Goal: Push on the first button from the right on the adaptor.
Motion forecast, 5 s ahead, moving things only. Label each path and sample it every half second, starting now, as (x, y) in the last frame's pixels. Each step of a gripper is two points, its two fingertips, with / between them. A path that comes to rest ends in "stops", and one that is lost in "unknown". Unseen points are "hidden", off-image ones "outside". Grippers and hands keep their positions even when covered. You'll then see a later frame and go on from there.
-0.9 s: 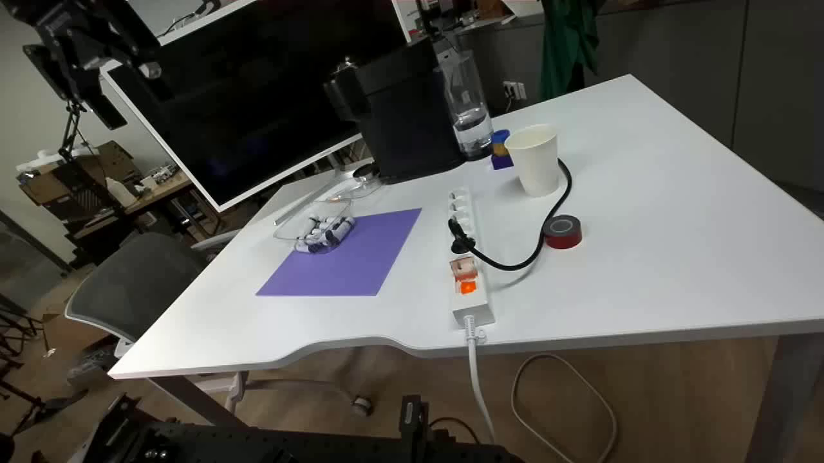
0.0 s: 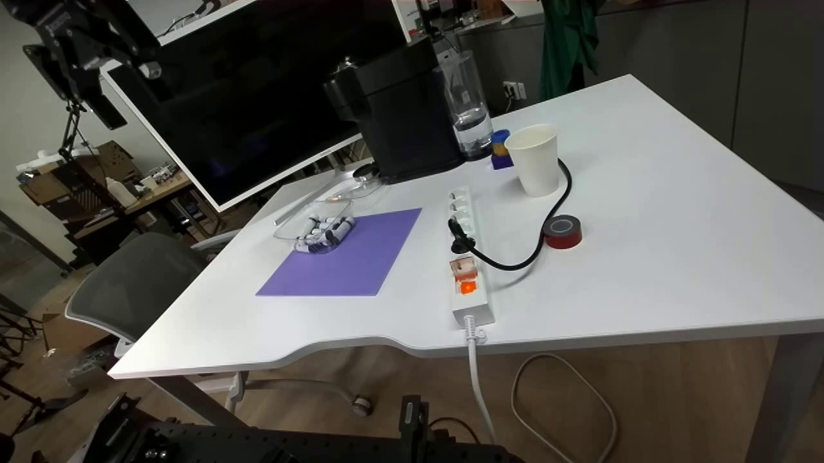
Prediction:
gripper: (166, 100)/(122, 124) (228, 109)/(187, 131) (335, 160)/(290, 180) (361, 175)/(313, 196) (366, 206)/(332, 220) (384, 236)/(376, 239) (409, 241)/(409, 241) (412, 252)/(411, 252) (434, 278)/(433, 278) (450, 275)/(450, 275) (462, 280)/(461, 280)

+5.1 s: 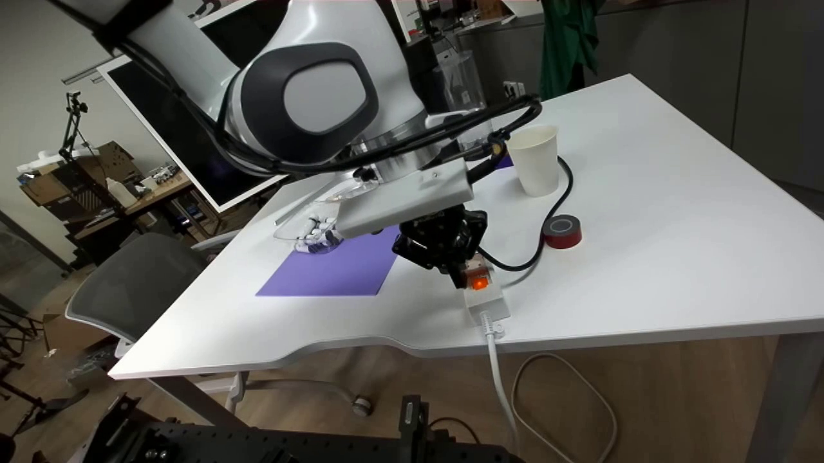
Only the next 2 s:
gripper: (465, 283)/(464, 283) (481, 283)/(480, 283) (479, 274)/(479, 274) (475, 280)/(475, 280) (475, 281)/(475, 281)

